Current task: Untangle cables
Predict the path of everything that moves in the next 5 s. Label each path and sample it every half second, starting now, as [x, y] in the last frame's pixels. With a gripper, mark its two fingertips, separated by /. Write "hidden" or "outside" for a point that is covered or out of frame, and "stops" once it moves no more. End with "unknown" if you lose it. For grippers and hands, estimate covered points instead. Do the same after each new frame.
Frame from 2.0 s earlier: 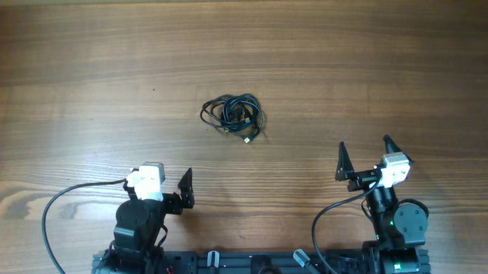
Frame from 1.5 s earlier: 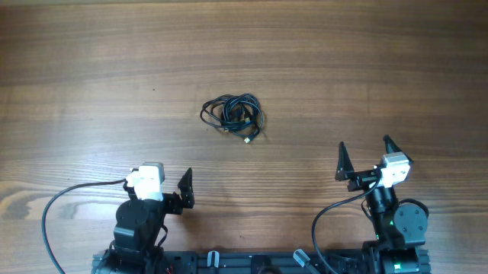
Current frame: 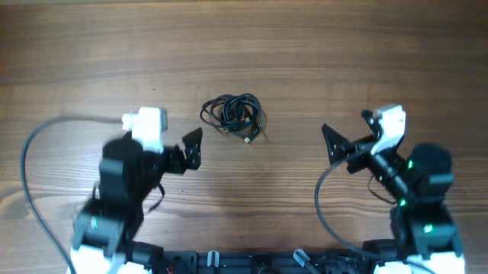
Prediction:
tangled black cables: [235, 116] [235, 116] [236, 116] [240, 116] [249, 99] [263, 94] [268, 91] [273, 90] [278, 91] [270, 90] [267, 96]
robot's left gripper: [160, 127]/[200, 131] [200, 99]/[234, 99] [203, 124]/[225, 105] [221, 126]/[232, 118] [231, 94]/[231, 94] [255, 89]/[255, 89] [259, 74]/[259, 74] [268, 80]/[268, 80] [276, 79]/[277, 79] [257, 82]/[257, 82] [254, 85]/[254, 85]
robot's right gripper: [324, 126]/[361, 112] [312, 99]/[343, 94] [316, 94]/[344, 102] [315, 94]/[343, 103] [314, 93]/[342, 102] [311, 92]/[328, 98] [280, 85]/[288, 91] [270, 72]/[275, 80] [273, 76]/[274, 76] [290, 69]/[290, 70] [342, 66]/[343, 68]

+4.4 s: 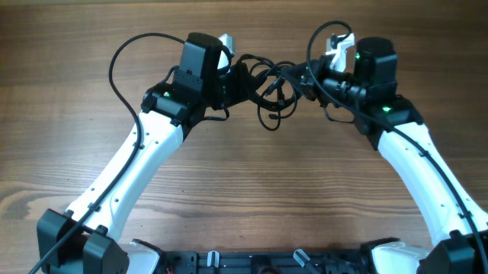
tangled black cables: [271, 89] [262, 96] [285, 95] [275, 100] [265, 104] [261, 104] [253, 107] [260, 103] [260, 98] [252, 109] [248, 115]
robot's left gripper: [257, 83]/[257, 83] [254, 84]/[255, 84] [276, 86]/[276, 86] [274, 87]/[274, 87] [273, 87]/[274, 87] [272, 86]/[272, 86] [271, 88]/[271, 88] [267, 82]/[267, 82] [245, 72]/[245, 72] [238, 85]/[238, 85] [233, 91]/[233, 91]
robot's right gripper: [284, 71]/[284, 72] [340, 65]/[341, 65] [308, 56]/[311, 62] [284, 80]/[288, 86] [271, 82]/[275, 88] [262, 80]/[267, 88] [255, 95]/[256, 98] [289, 83]/[290, 84] [283, 95]/[288, 97] [269, 120]/[274, 113] [262, 120]/[271, 112]

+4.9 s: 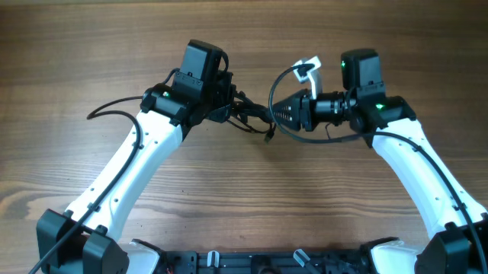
tangled black cables: [249, 114] [244, 117] [239, 119] [254, 99] [269, 107] [278, 133] [278, 122] [276, 117] [278, 113] stops
robot's left gripper: [233, 91]/[233, 91] [227, 98]/[227, 97] [211, 108]/[211, 108] [235, 70]/[235, 70] [259, 77]/[259, 77] [286, 116]/[286, 116] [273, 90]/[273, 90] [275, 93]/[275, 92] [275, 84]/[275, 83] [279, 79]/[279, 79] [276, 86]/[276, 86]
robot's right gripper: [267, 113]/[275, 108] [266, 110]/[266, 110] [315, 96]/[315, 96] [312, 114]/[312, 114] [310, 64]/[316, 67] [315, 80]/[323, 84] [303, 114]/[313, 116] [287, 101]/[297, 101] [273, 87]/[279, 95] [273, 88]/[273, 88] [311, 62]/[311, 62]

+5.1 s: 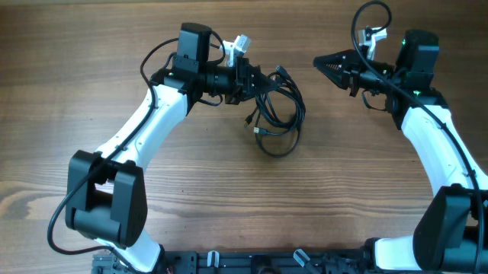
tangled black cables: [280, 110] [277, 114] [277, 114] [277, 109] [276, 82] [256, 76] [252, 84] [244, 120] [239, 140] [237, 147] [228, 159]
robot's left gripper: [276, 86]/[276, 86] [278, 92]/[278, 92] [279, 93]/[279, 93] [278, 92]/[278, 92] [275, 55]/[275, 55] [248, 44]/[248, 44] [244, 58]/[244, 57] [238, 79]/[238, 78] [192, 137]/[206, 104] [194, 94]/[226, 86] [244, 160]/[262, 163]
robot's right gripper: [314, 62]/[314, 62] [293, 90]/[302, 90] [287, 98]/[295, 92] [287, 86]/[290, 85] [297, 103]/[301, 104] [313, 120]/[317, 122] [262, 96]/[284, 94] [260, 97]/[286, 96] [262, 100]/[287, 105] [266, 97]/[291, 102] [302, 83]/[326, 92]

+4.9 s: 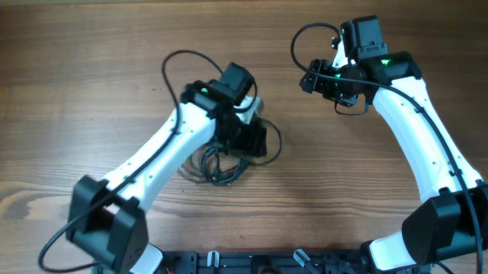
tangled black cables: [228, 158] [226, 161] [224, 164] [228, 155] [247, 122] [257, 113] [263, 113] [264, 108] [272, 101] [282, 95] [294, 89]
robot's left gripper: [244, 150]/[265, 153] [230, 168]/[246, 170] [225, 178]/[238, 179] [235, 170]/[236, 170] [264, 105]/[266, 105] [271, 101]/[273, 101] [274, 101]/[276, 100] [279, 92]/[280, 92] [283, 83]/[283, 83] [295, 74]/[295, 74] [243, 74]/[243, 74]
robot's right gripper: [302, 82]/[326, 92] [302, 84]/[327, 93] [302, 84]/[327, 94] [301, 85]/[328, 94] [280, 80]/[304, 85] [269, 81]/[287, 79] [266, 79]/[274, 79] [281, 77]/[287, 79] [284, 66]/[297, 70] [284, 71]/[288, 72] [347, 65]/[347, 65]

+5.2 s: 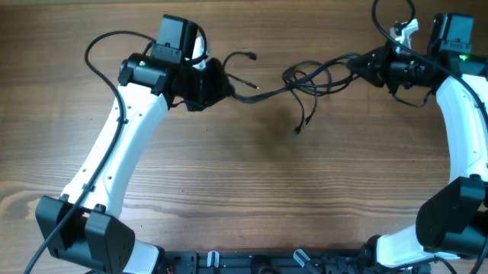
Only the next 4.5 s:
tangled black cables: [299, 86] [306, 117] [302, 119] [303, 115] [301, 114] [283, 114] [275, 111] [281, 106] [254, 114] [244, 121]
robot's left gripper: [230, 91]/[230, 90] [218, 125]/[233, 119] [230, 89]/[250, 84] [258, 94]/[272, 91] [269, 94]/[269, 94] [271, 58]/[271, 58] [283, 24]/[283, 24] [257, 7]/[257, 7] outside outside
robot's right gripper: [349, 64]/[350, 64] [307, 75]/[308, 76] [296, 65]/[326, 81] [342, 55]/[375, 74] [339, 61]/[371, 79] [314, 53]/[344, 68] [297, 54]/[323, 62] [280, 54]/[298, 55] [279, 56]/[299, 57] [278, 61]/[299, 63]

